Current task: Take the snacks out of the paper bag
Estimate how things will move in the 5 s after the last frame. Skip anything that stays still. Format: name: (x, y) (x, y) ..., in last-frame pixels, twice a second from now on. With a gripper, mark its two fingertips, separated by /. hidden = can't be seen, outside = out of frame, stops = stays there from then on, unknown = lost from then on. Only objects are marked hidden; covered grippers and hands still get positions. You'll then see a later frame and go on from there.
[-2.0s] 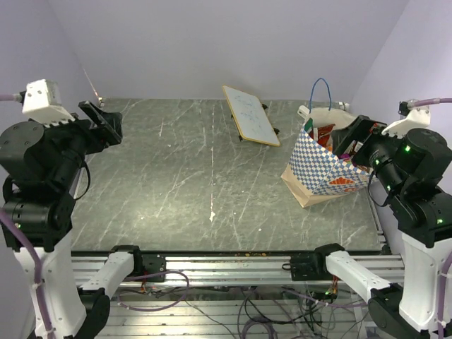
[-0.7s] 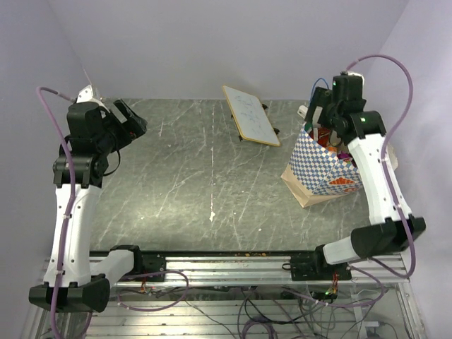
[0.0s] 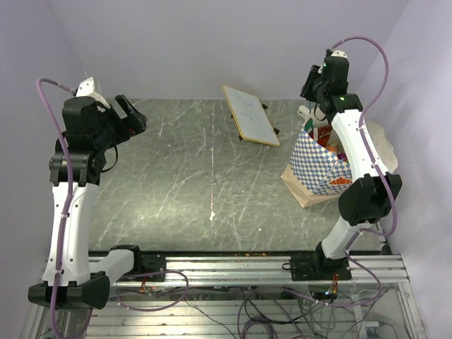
blue checkered paper bag: (332, 157) (333, 160) (323, 172) (311, 171) (305, 171) (305, 171) (305, 171) (305, 171) (305, 171) (304, 170) (305, 163)
red Doritos bag: (322, 140) (321, 143) (305, 154) hidden hidden hidden hidden hidden hidden hidden hidden
brown Kettle chips bag: hidden hidden (325, 147) (300, 152) (287, 155) (287, 155) (287, 155) (287, 155) (287, 155) (288, 154) (298, 145)
purple snack pouch: (344, 157) (345, 158) (327, 156) (308, 159) (299, 160) (299, 160) (299, 160) (299, 160) (299, 160) (299, 160) (307, 153)
teal Fox's candy bag: (348, 164) (348, 167) (340, 167) (326, 167) (319, 167) (319, 167) (319, 167) (319, 167) (319, 167) (317, 166) (318, 158)
orange snack packet: (331, 150) (330, 152) (315, 162) (300, 169) (293, 172) (293, 172) (293, 172) (293, 172) (293, 172) (293, 171) (295, 168)
robot's left gripper: (121, 128)/(145, 118) (129, 132)/(152, 123) (147, 141)/(164, 132) (157, 142)/(172, 130) (162, 124)/(182, 118) (159, 125)/(181, 119) (163, 125)/(184, 121) (163, 125)/(187, 124) (165, 124)/(190, 126) stops
robot's right gripper: (304, 89)/(311, 91) (295, 105)/(296, 105) (282, 137)/(282, 137) (242, 161)/(244, 161) (257, 148)/(277, 145) (338, 123)/(364, 136) (368, 135)/(379, 152) (362, 116)/(365, 126) (361, 109)/(362, 117) (362, 105)/(362, 105) (359, 92)/(359, 92)

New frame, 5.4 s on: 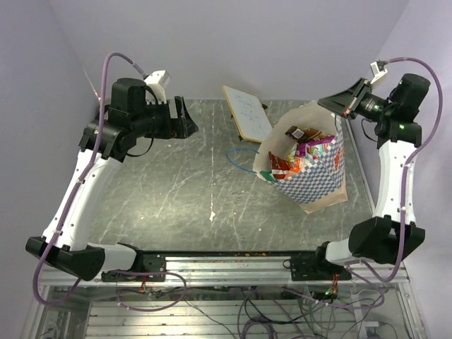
blue checkered paper bag: (306, 158) (301, 159) (298, 161) (297, 167) stops
red Doritos bag: (284, 167) (278, 170) (276, 171) (275, 182) (277, 184) (275, 188) (276, 187) (278, 184) (278, 184) (279, 182) (284, 180)
brown Kettle chips bag: (306, 138) (299, 139) (296, 140) (285, 146) (281, 147) (279, 150) (280, 149) (282, 148) (281, 149) (282, 150) (288, 150)
green chips bag: (274, 178) (269, 181) (267, 183) (273, 199) (279, 202) (278, 205) (279, 204) (279, 202) (278, 202) (279, 200) (278, 193)
purple snack pouch: (313, 148) (306, 149) (303, 150) (296, 150) (293, 150) (291, 152) (293, 151) (296, 149) (296, 149) (296, 150) (298, 154)
teal Fox's candy bag: (318, 153) (310, 154) (306, 155) (304, 161) (304, 164) (302, 167) (304, 166) (306, 165) (305, 166) (307, 166) (315, 170)
orange snack packet: (297, 165) (291, 166) (289, 167) (286, 182) (289, 190) (287, 192) (288, 192) (290, 191) (289, 191) (290, 189) (299, 184)
robot's left gripper: (176, 127)/(198, 128) (222, 151)/(240, 150) (231, 167)/(240, 167) (256, 192)/(256, 192) (260, 207)/(261, 207) (250, 169)/(267, 179) (266, 181)/(276, 182) (263, 194)/(275, 193) (261, 193)/(271, 190) (274, 185)/(274, 185) (287, 171)/(287, 171)
robot's right gripper: (319, 101)/(319, 101) (305, 109)/(305, 109) (301, 115)/(302, 115) (302, 116)/(303, 116) (298, 124)/(298, 124) (301, 132)/(301, 132) (305, 126)/(306, 126) (305, 125)/(306, 125) (305, 127)/(305, 127) (305, 131)/(306, 131) (314, 129)/(315, 129)

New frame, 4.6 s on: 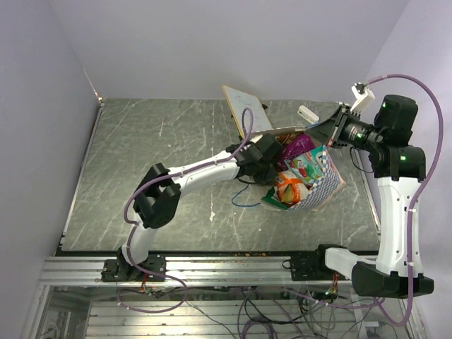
blue checkered paper bag: (297, 170) (297, 170) (294, 177) stops
red Doritos bag: (280, 182) (285, 180) (289, 166) (308, 145) (240, 84) (181, 89) (177, 106) (176, 125) (179, 154) (178, 168) (178, 168)
brown Kettle chips bag: (282, 150) (289, 150) (291, 158) stops
purple snack pouch: (296, 150) (299, 155) (300, 166) (290, 175) stops
teal Fox's candy bag: (307, 166) (318, 172) (315, 190) stops
orange snack packet: (290, 189) (301, 183) (300, 195) stops
robot's left gripper: (276, 183)/(276, 183) (290, 168)/(290, 168) (294, 142)/(294, 142) (306, 116)/(306, 116) (235, 52)/(235, 52) (170, 68)/(170, 68) (160, 83)/(160, 83) (156, 122)/(156, 122) (161, 166)/(161, 166) (155, 202)/(163, 185) (190, 141)/(206, 130)
robot's right gripper: (306, 132)/(306, 132) (318, 128)/(319, 128) (328, 128)/(329, 129) (338, 129)/(338, 129) (341, 131)/(342, 131) (335, 132)/(336, 132) (336, 132)/(337, 132) (333, 132)/(334, 132) (329, 132)/(329, 132) (326, 134)/(327, 134) (311, 145)/(311, 145)

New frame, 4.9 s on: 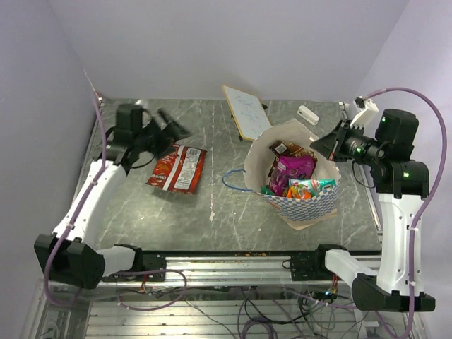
brown Kettle chips bag: (290, 158) (289, 159) (289, 159) (288, 160) (288, 160) (288, 159) (287, 159) (283, 154) (283, 140) (236, 93) (196, 102)
purple snack pouch: (290, 174) (290, 174) (290, 174) (289, 174) (289, 174) (289, 174) (289, 176) (286, 176) (280, 175) (276, 172) (276, 172)
robot's left gripper: (177, 149)/(191, 135) (278, 156)/(292, 163) (282, 155)/(297, 163) (274, 150)/(292, 155) (265, 146)/(284, 155) (276, 150)/(287, 156) (282, 154)/(282, 154) (294, 145)/(294, 145) (301, 122)/(301, 122) (241, 63)/(241, 63) (194, 74)/(194, 74)
robot's right gripper: (311, 144)/(312, 144) (310, 145)/(311, 145) (312, 145)/(313, 145) (314, 145)/(315, 145) (313, 145)/(313, 145) (311, 144)/(312, 144) (314, 142)/(314, 142) (322, 140)/(322, 140) (327, 140)/(327, 140) (325, 142)/(326, 142) (323, 144)/(324, 144)

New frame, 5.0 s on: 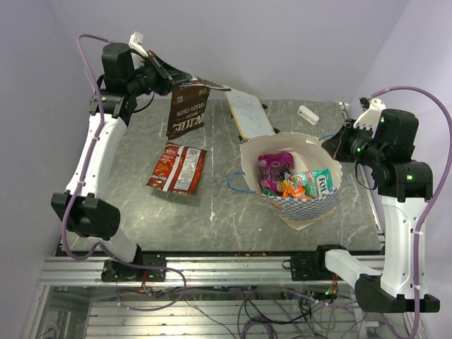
brown Kettle chips bag: (192, 104) (189, 123) (185, 147) (180, 167) (181, 162) (181, 156) (182, 153) (182, 153) (184, 151) (184, 156) (182, 165)
robot's left gripper: (192, 77)/(192, 77) (192, 104)/(192, 104) (183, 136)/(183, 136) (183, 153)/(183, 153) (172, 147)/(186, 130) (169, 153)/(182, 136) (173, 185)/(178, 176) (178, 190)/(180, 177) (179, 186)/(179, 181) (177, 182)/(177, 182) (175, 196)/(175, 196)
robot's right gripper: (323, 144)/(324, 144) (321, 144)/(322, 144) (317, 145)/(317, 145) (316, 144)/(317, 144) stops

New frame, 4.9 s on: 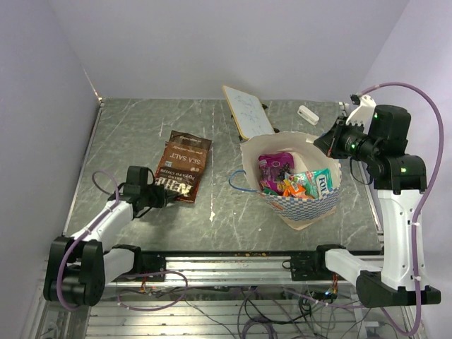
blue checkered paper bag: (292, 179) (288, 181) (285, 182) (285, 183) (291, 187) (295, 189) (296, 192) (296, 195) (297, 192) (295, 195) (295, 196)
green chips bag: (277, 194) (273, 199) (268, 202) (265, 204) (273, 207) (277, 210) (282, 213) (287, 216) (296, 206) (281, 182) (237, 156)
purple snack pouch: (276, 172) (276, 173) (275, 174) (276, 174) (285, 171) (287, 171) (285, 171) (283, 172) (284, 176) (281, 180) (280, 182)
teal Fox's candy bag: (311, 183) (308, 183) (304, 183) (299, 182) (303, 183) (304, 184) (305, 184) (306, 185) (310, 186) (306, 192) (305, 190)
orange snack packet: (294, 189) (292, 193) (287, 194) (283, 193) (289, 197) (291, 199) (292, 201) (294, 203) (300, 200) (294, 210) (293, 211)
robot's left gripper: (175, 194)/(175, 194) (173, 194)/(177, 173) (178, 167)/(189, 152) (189, 175)/(203, 165) (221, 188)/(237, 188) (242, 206)/(255, 212) (253, 212)/(268, 220) (267, 225)/(280, 234) (284, 207)/(284, 207) (288, 164)/(288, 164) (233, 134)/(233, 134)
robot's right gripper: (315, 142)/(315, 142) (323, 135)/(323, 135) (330, 121)/(331, 120) (329, 118)/(329, 117) (316, 133)/(316, 132) (303, 147)/(303, 147) (307, 141)/(307, 140) (305, 139)/(306, 139) (310, 141)/(310, 141) (324, 145)/(324, 144) (323, 141)/(324, 141)

